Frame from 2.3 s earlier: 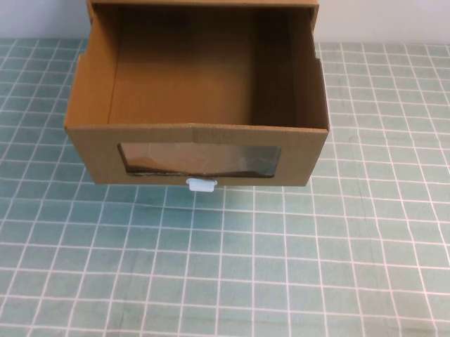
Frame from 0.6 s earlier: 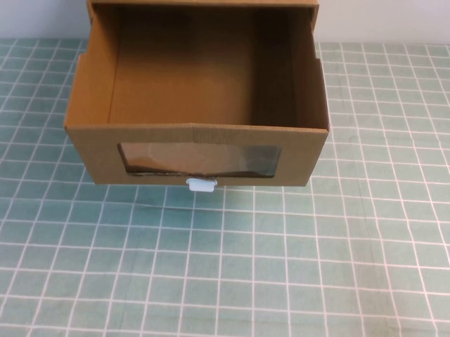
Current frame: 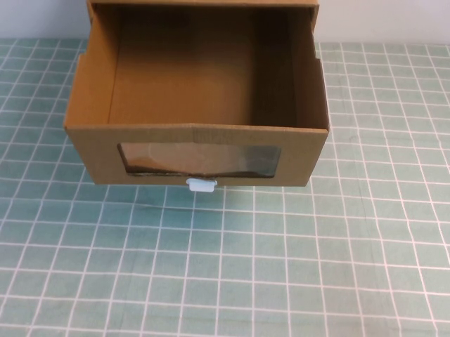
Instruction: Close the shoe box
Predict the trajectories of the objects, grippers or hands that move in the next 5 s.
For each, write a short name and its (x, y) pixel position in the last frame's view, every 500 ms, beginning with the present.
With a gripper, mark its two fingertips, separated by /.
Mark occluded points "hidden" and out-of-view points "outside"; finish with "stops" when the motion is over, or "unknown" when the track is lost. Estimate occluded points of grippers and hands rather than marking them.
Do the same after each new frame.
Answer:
brown cardboard shoe box drawer with window: (198, 95) (198, 95) (198, 95) (198, 95) (198, 95) (198, 95) (198, 95) (200, 84) (204, 66) (204, 60) (205, 56)
robot's right gripper: outside outside outside outside (324, 115)/(325, 115) (189, 188)/(189, 188) (184, 177)/(184, 177) (182, 162)/(182, 162) (204, 98)/(204, 98) (197, 80)/(197, 80) (200, 77)/(200, 77)

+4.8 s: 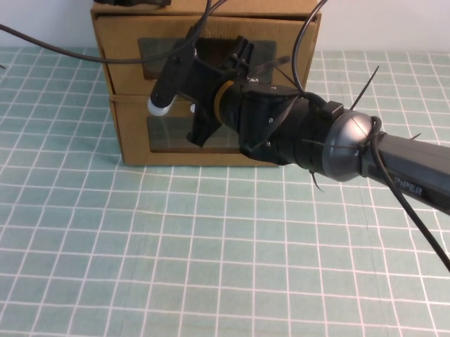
robot's right gripper: (199, 76)/(199, 76) (190, 88)/(190, 88) (218, 65)/(219, 64) outside outside outside outside stops

